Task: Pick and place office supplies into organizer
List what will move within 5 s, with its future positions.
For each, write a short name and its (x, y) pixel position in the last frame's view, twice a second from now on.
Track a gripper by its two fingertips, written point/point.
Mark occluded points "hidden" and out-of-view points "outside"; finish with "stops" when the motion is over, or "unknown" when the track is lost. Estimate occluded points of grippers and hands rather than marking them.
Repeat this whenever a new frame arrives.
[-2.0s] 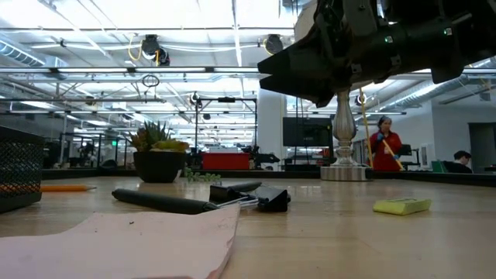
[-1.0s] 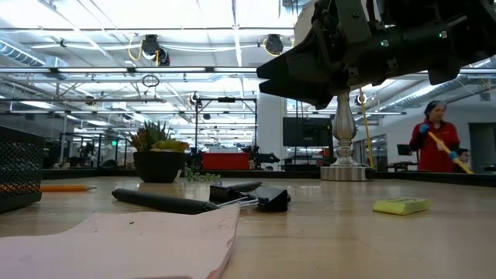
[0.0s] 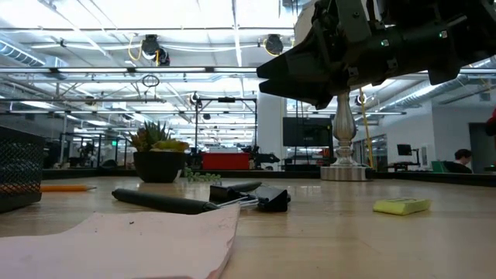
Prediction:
yellow eraser: (401, 206) (401, 206) (401, 206) (401, 206) (401, 206) (401, 206) (400, 206) (396, 205) (379, 173) (345, 97) (311, 21)
robot's right gripper: (257, 71)/(260, 84) (257, 71)/(260, 84) (270, 87)/(266, 100) (376, 92)/(344, 112) (415, 131)/(376, 144) (423, 183)/(383, 185) (432, 198)/(389, 197) (425, 219)/(409, 217) (420, 194)/(407, 194) (391, 146)/(379, 148) (303, 20)/(294, 30)

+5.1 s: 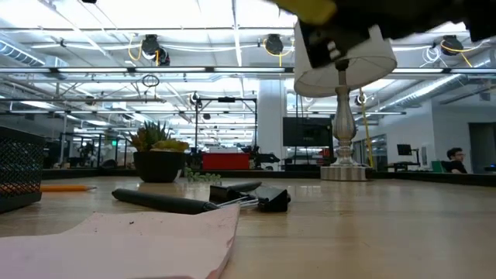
yellow eraser: (304, 6) hidden hidden (95, 29) (122, 24) hidden hidden hidden hidden hidden hidden
robot's right gripper: outside outside outside (54, 11)/(64, 13) (139, 30)/(143, 24) outside outside outside outside outside outside

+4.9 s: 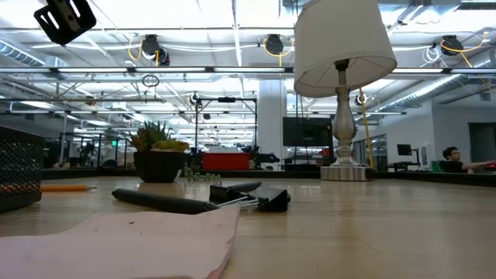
robot's right gripper: outside outside (388, 79)/(380, 80) (402, 127)/(392, 124) stops

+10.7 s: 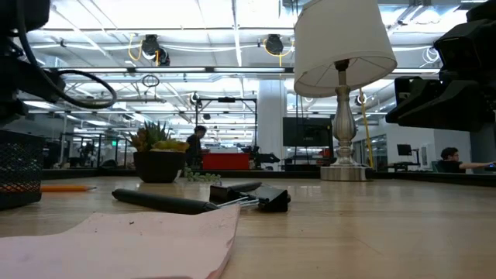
orange pencil: (47, 188) (47, 188) (47, 188) (47, 188) (47, 188) (47, 188) (47, 188) (47, 188) (50, 187) (58, 185) (68, 184)

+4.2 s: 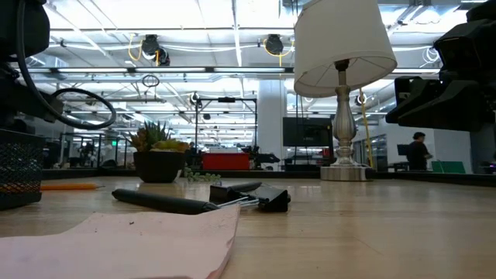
orange pencil: (51, 187) (63, 185) (68, 184) stops
robot's left gripper: outside outside outside (40, 149)/(29, 150) (59, 153)/(62, 152) (132, 138)/(149, 128) (158, 111)/(159, 101) (184, 64)/(172, 54) (146, 45)/(133, 29) (109, 5)/outside (105, 2)/outside
robot's right gripper: (403, 128)/(393, 125) (403, 128)/(393, 125) (403, 127)/(392, 124) (403, 127)/(392, 124) (403, 127)/(392, 124) (403, 127)/(392, 124) (403, 127)/(392, 124) (403, 127)/(392, 124) (402, 127)/(392, 124) (402, 126)/(392, 124) (377, 38)/(371, 47)

